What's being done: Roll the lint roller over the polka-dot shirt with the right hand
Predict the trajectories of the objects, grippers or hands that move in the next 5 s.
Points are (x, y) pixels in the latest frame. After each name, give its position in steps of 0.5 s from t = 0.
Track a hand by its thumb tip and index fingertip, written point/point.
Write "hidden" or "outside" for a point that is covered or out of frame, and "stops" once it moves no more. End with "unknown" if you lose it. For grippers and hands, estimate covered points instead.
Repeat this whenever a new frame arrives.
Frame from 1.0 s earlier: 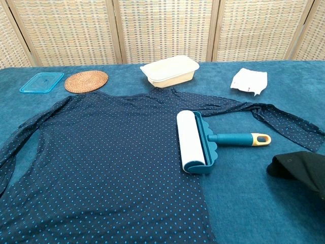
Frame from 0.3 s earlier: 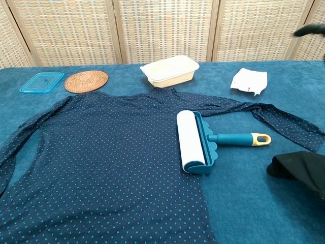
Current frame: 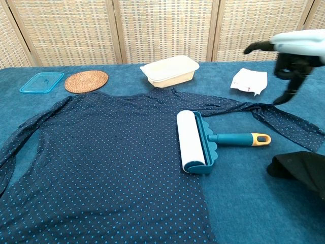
teal lint roller with white roll: (210, 141) (210, 141) (210, 141) (210, 141) (210, 141) (204, 134) (184, 113) (154, 120) hidden hidden (193, 122)
right robot hand: (274, 104)/(244, 53) (218, 125)/(206, 102) (236, 140)/(227, 124) (233, 149)/(224, 133) (233, 151)/(225, 138) (224, 141)/(221, 131) (209, 116)/(202, 104) (175, 117)/(171, 106) (154, 127)/(151, 116) (210, 103)/(207, 93) (207, 113)/(204, 102)

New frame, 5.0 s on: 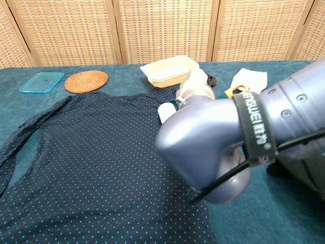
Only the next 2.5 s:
teal lint roller with white roll: (193, 122) (163, 135) (165, 134) (204, 119) (212, 119) (207, 124)
right robot hand: (207, 113)/(204, 102) (176, 125)/(173, 114) (180, 125)/(177, 114) (222, 110)/(218, 99) (238, 107)/(227, 90) (247, 97)/(222, 57)

